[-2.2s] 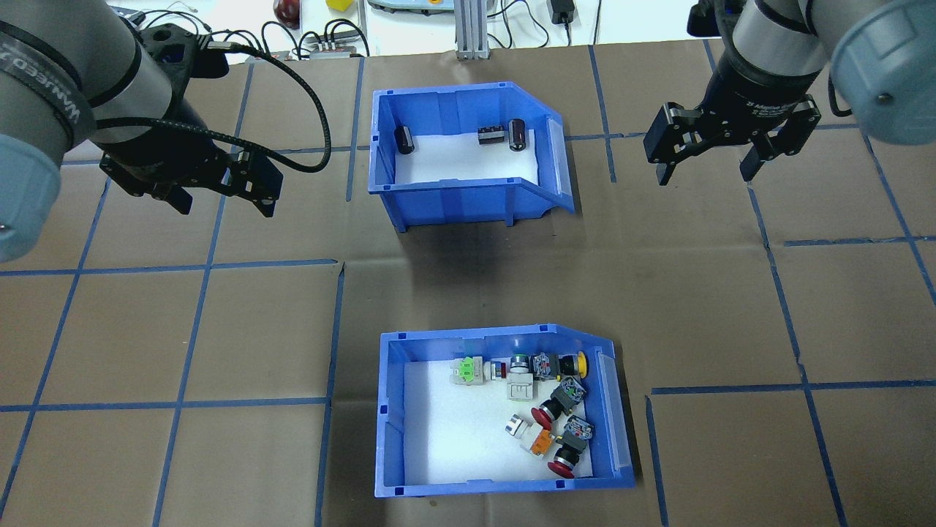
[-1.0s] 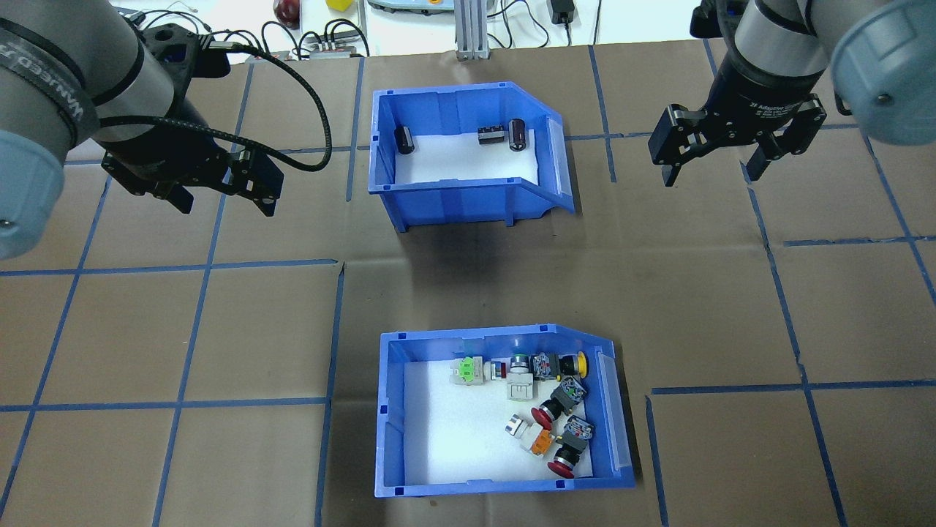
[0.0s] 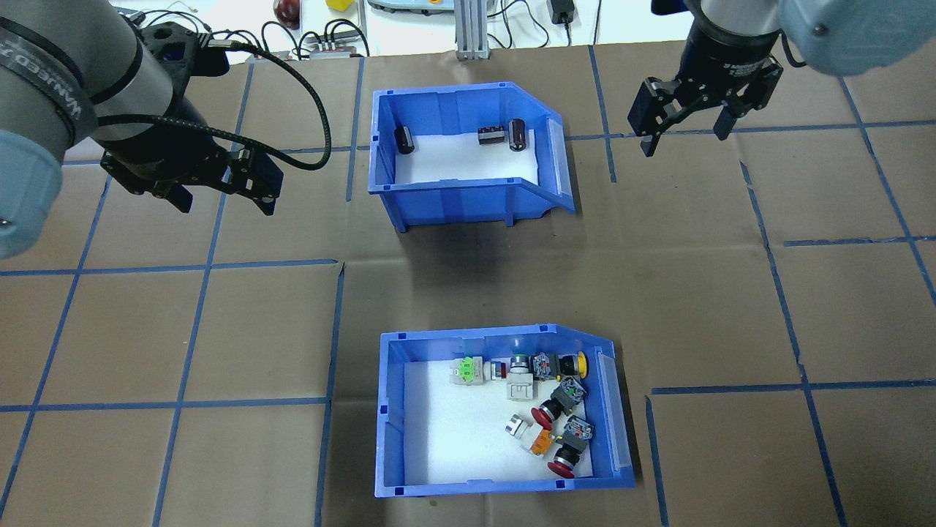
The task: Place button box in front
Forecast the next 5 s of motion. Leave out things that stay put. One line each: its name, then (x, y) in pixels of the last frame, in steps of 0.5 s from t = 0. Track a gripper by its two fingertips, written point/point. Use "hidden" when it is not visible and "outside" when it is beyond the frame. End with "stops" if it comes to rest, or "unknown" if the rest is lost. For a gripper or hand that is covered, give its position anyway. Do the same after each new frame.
blue bin with black capacitors: (469, 155) (469, 155) (469, 155) (469, 155) (469, 155) (469, 155) (469, 155) (469, 155) (472, 154) (494, 132) (566, 85)
robot's left gripper: (192, 204)/(269, 207) (192, 204)/(269, 207) (193, 206)/(270, 209) (195, 208)/(271, 211) (206, 229)/(281, 232) (250, 288)/(323, 279) (311, 365)/(377, 321) (386, 461)/(416, 385) (450, 511)/(452, 431) (475, 516)/(471, 441) (484, 489)/(484, 477)
robot's right gripper: (647, 152)/(716, 137) (552, 117)/(600, 86) (471, 132)/(499, 90) (463, 138)/(487, 94) (464, 142)/(487, 98) (464, 167)/(482, 123) (461, 209)/(475, 167) (452, 208)/(459, 183) (451, 191)/(451, 188) (459, 165)/(460, 162) (547, 112)/(548, 110)

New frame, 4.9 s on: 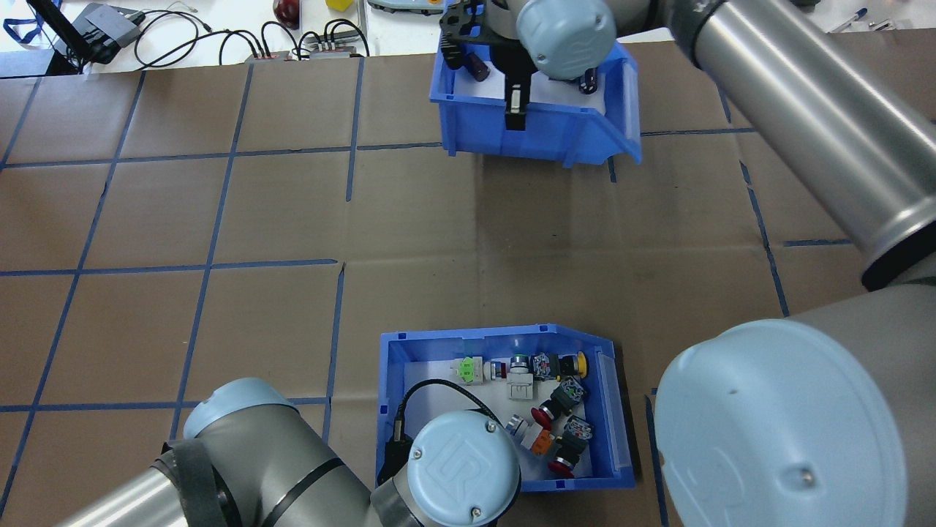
blue bin with black capacitors: (535, 88) (660, 83) (736, 124) (767, 163) (771, 177) (771, 179) (771, 180) (770, 183) (767, 193) (759, 231) (744, 298)
blue bin with push buttons: (502, 411) (500, 405) (477, 350) (431, 266) (437, 191) (479, 158) (496, 159) (493, 159) (486, 167) stops
robot's left gripper: (486, 498)/(484, 466) (487, 479)/(487, 479) (467, 425)/(467, 425) (403, 317)/(403, 317) (430, 227)/(430, 227) (469, 208)/(469, 207) (482, 203)/(483, 198) (480, 216)/(481, 180) (465, 212)/(469, 159) (370, 211)/(406, 156) (241, 202)/(319, 173)
robot's right gripper: (518, 122)/(518, 119) (651, 116)/(651, 114) (747, 166)/(746, 163) (781, 219)/(780, 216) (782, 232)/(781, 228) (782, 233)/(780, 229) (781, 233)/(780, 229) (781, 233)/(780, 230) (778, 249)/(776, 245) (767, 314)/(766, 310) (762, 360)/(760, 356)

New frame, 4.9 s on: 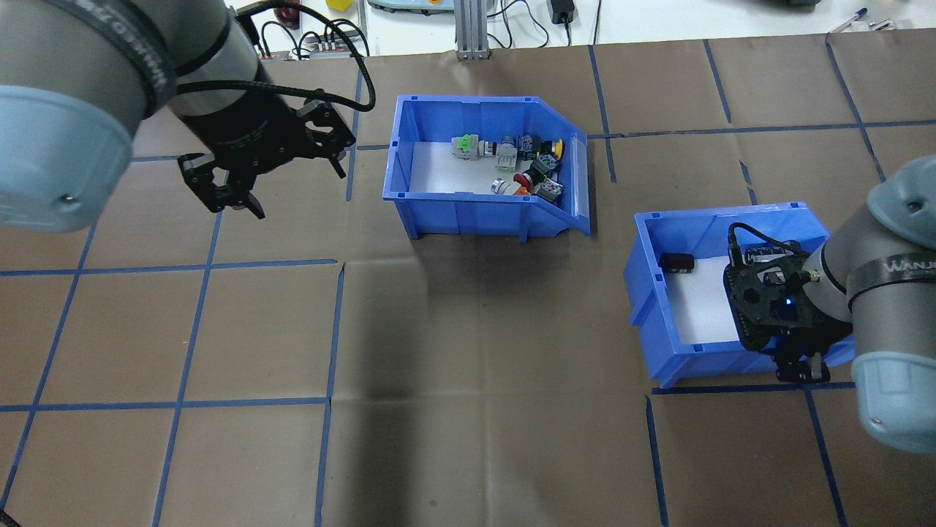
blue bin with black capacitors: (747, 293) (724, 313) (668, 325) (615, 332) (549, 340) (531, 347) stops
robot's left gripper: (266, 209)/(339, 172) (194, 182)/(276, 179) (184, 184)/(264, 191) (160, 200)/(239, 206) (146, 202)/(224, 206) stops
robot's right gripper: (764, 353)/(763, 349) (734, 376)/(733, 372) (661, 395)/(660, 390) (593, 402)/(593, 396) (526, 414)/(526, 409) (517, 429)/(515, 395) (521, 443)/(519, 372) (534, 414)/(537, 342) (575, 369)/(587, 297) (651, 284)/(688, 229) (679, 208)/(751, 186)

